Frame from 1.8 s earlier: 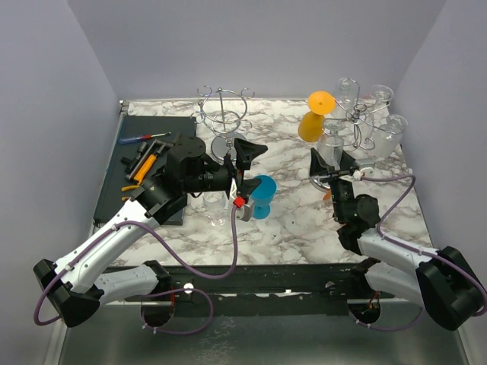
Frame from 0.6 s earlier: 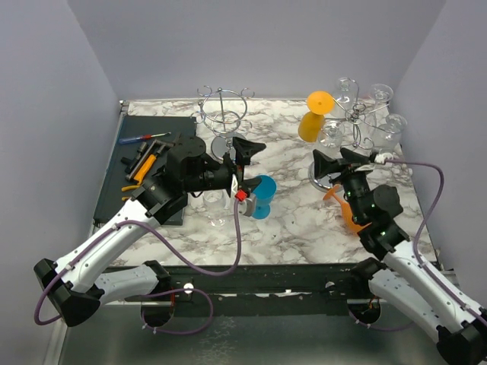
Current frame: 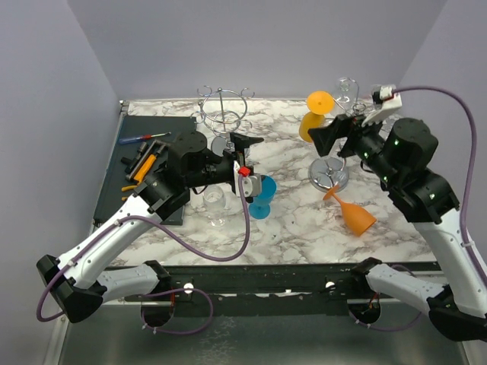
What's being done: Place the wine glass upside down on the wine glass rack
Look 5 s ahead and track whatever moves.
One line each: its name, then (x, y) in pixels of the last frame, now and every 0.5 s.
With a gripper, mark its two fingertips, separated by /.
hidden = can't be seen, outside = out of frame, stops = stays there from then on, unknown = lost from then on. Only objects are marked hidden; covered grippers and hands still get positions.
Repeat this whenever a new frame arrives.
clear stemmed glass: (387, 137) hidden hidden (386, 140) (386, 139) (383, 142) (382, 143) (380, 147) stops
robot's right gripper: (310, 129)/(338, 123) (338, 84)/(357, 84) (347, 99)/(365, 98) (347, 108)/(360, 106) (350, 107)/(358, 105) (350, 107)/(358, 106) (352, 105)/(360, 106) (347, 111)/(356, 109) (348, 101)/(367, 93) (349, 111)/(362, 105) (351, 109)/(355, 107)

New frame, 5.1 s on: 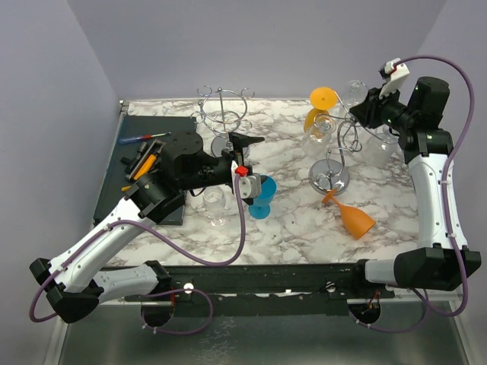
yellow-orange plastic goblet: (319, 112) (324, 110) stops
clear stemmed glass: (318, 136) (313, 129) (310, 126) stops
clear stemmed glass: (380, 147) (372, 153) (367, 157) (367, 157) (368, 157) (368, 157) (367, 156) (368, 154) (368, 154) (367, 157) (367, 157)
clear stemmed glass: (352, 100) (358, 103) (361, 106) (361, 106) (361, 106) (361, 106) (361, 104) (361, 103) (361, 102) (362, 106) (362, 106)
robot's left gripper: (265, 141)/(268, 177) (266, 141)/(268, 178) (266, 141)/(268, 177) (265, 141)/(268, 177) (265, 140)/(267, 177) (265, 141)/(267, 177) (265, 141)/(267, 177) (265, 141)/(268, 177) (265, 141)/(267, 177) (257, 156)/(261, 191) (228, 163)/(241, 188)
robot's right gripper: (351, 109)/(355, 107) (349, 104)/(351, 102) (348, 95)/(359, 88) (350, 102)/(365, 93) (346, 109)/(360, 102) (347, 113)/(350, 112) (348, 110)/(348, 110) (347, 107)/(348, 107) (347, 105)/(347, 105) (344, 108)/(353, 103) (347, 101)/(370, 85)

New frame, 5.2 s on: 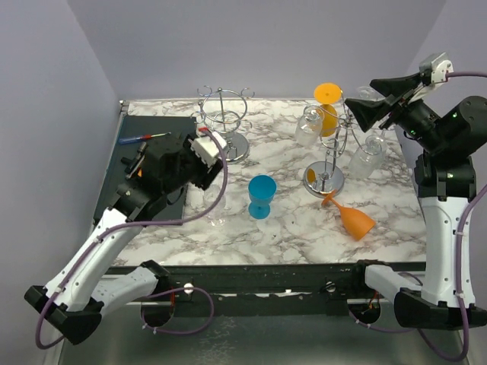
clear wine glass: (215, 204) (215, 204) (215, 204) (211, 207) (208, 201) (196, 163) (192, 144) (188, 125) (190, 122) (213, 126) (243, 135)
robot's left gripper: (208, 153)/(222, 168) (198, 164)/(214, 179) (201, 182)/(213, 197) (205, 193)/(207, 196) (200, 192)/(202, 195) (178, 147)/(181, 151) (167, 126)/(171, 129) (174, 130)/(177, 133) (175, 131)/(178, 134) (187, 142)/(202, 166) (185, 127)/(204, 159)
robot's right gripper: (348, 98)/(372, 81) (301, 106)/(321, 91) (261, 116)/(285, 102) (252, 138)/(276, 128) (242, 135)/(266, 130) (233, 127)/(253, 126) (217, 108)/(226, 114) (197, 92)/(200, 98) (188, 90)/(189, 91) (200, 88)/(201, 88) (240, 109)/(241, 108)

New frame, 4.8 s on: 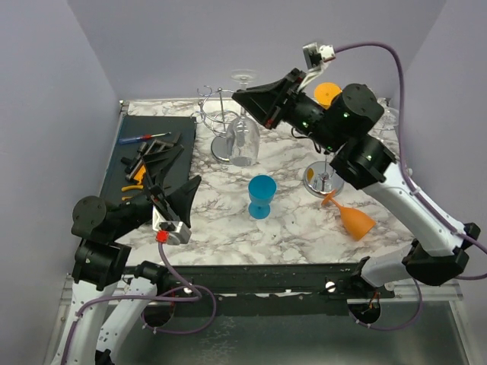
clear wine glass: (243, 128) (242, 146) (241, 161) (244, 159) (253, 157) (278, 179) (313, 182) (324, 175) (329, 167) (320, 162) (320, 160)
robot's left gripper: (185, 148)/(202, 176) (201, 104)/(214, 134) (218, 116)/(222, 128) (226, 126)/(226, 126) (238, 128)/(238, 129) (267, 150)/(267, 150) (314, 163)/(314, 163) (342, 149)/(342, 150) (343, 144)/(343, 144) (340, 138)/(340, 138) (336, 133)/(336, 133)
robot's right gripper: (234, 93)/(236, 92) (231, 137)/(232, 136) (226, 138)/(227, 137) (224, 136)/(225, 135) (245, 155)/(259, 137) (318, 110)/(339, 105) (326, 91)/(350, 92) (345, 89)/(368, 90) (352, 90)/(374, 91) (355, 95)/(377, 96) (355, 95)/(377, 96)

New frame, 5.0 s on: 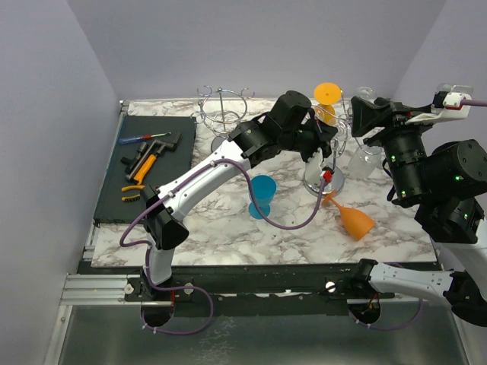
robot's left gripper: (336, 133)/(336, 133) (326, 137)/(325, 137) (324, 140)/(323, 140) (327, 139)/(327, 140) (329, 144)/(329, 144) (336, 147)/(333, 152) (344, 143)/(330, 161) (318, 162)/(306, 183) (309, 201)/(299, 215) (310, 210)/(301, 220) (317, 205)/(311, 212)
robot's right gripper: (355, 95)/(377, 96) (352, 97)/(374, 98) (353, 98)/(375, 99) (350, 101)/(372, 102) (352, 103)/(374, 104) (356, 102)/(380, 104) (342, 100)/(372, 101) (339, 70)/(368, 70) (359, 83)/(378, 84) (350, 104)/(361, 104) (350, 107)/(356, 107)

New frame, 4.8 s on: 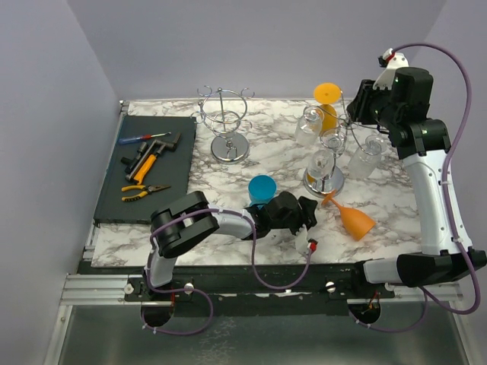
clear wine glass: (325, 157) (325, 156) (325, 155) (323, 152) (319, 144) (314, 136) (309, 127) stops
blue plastic goblet: (261, 196) (261, 196) (261, 196) (261, 196) (260, 195) (259, 193) (258, 191) (260, 191) (256, 191) (247, 189) (243, 189)
orange plastic goblet: (352, 217) (353, 216) (355, 215) (357, 214) (359, 212) (362, 211) (360, 213) (365, 210) (366, 209) (360, 213) (354, 217)
chrome wine glass rack: (335, 148) (335, 148) (335, 148) (334, 146) (333, 141) (331, 136) (330, 130) stops
yellow-orange plastic goblet: (327, 109) (327, 108) (326, 108) (326, 106) (327, 100) (328, 94) (335, 92) (331, 89) stops
clear stemmed glass: (309, 126) (309, 126) (309, 126) (308, 122) (306, 113) (305, 104) (310, 94) (305, 94) stops
clear stemmed glass: (367, 157) (366, 157) (366, 157) (364, 154) (360, 147) (355, 140) (345, 138) (345, 135) (342, 132) (343, 131) (347, 130)
clear stemmed glass: (383, 129) (383, 129) (383, 129) (381, 130) (378, 133) (375, 136) (364, 135) (362, 131) (363, 130) (369, 130) (371, 130)
robot's left gripper: (317, 204)/(310, 212) (317, 208)/(312, 213) (321, 202)/(319, 204) (325, 198)/(324, 199) (332, 193)/(331, 194) (330, 186)/(329, 187) (327, 178)/(326, 179) (329, 175)/(328, 177) (331, 173)/(329, 175) (315, 173)/(310, 179) (315, 176)/(314, 177)
robot's right gripper: (349, 107)/(358, 107) (351, 107)/(353, 107) (351, 107)/(352, 107) (350, 106)/(352, 106) (347, 99)/(348, 99) (349, 91)/(350, 91) (349, 85)/(350, 85) (346, 82)/(346, 82) stops

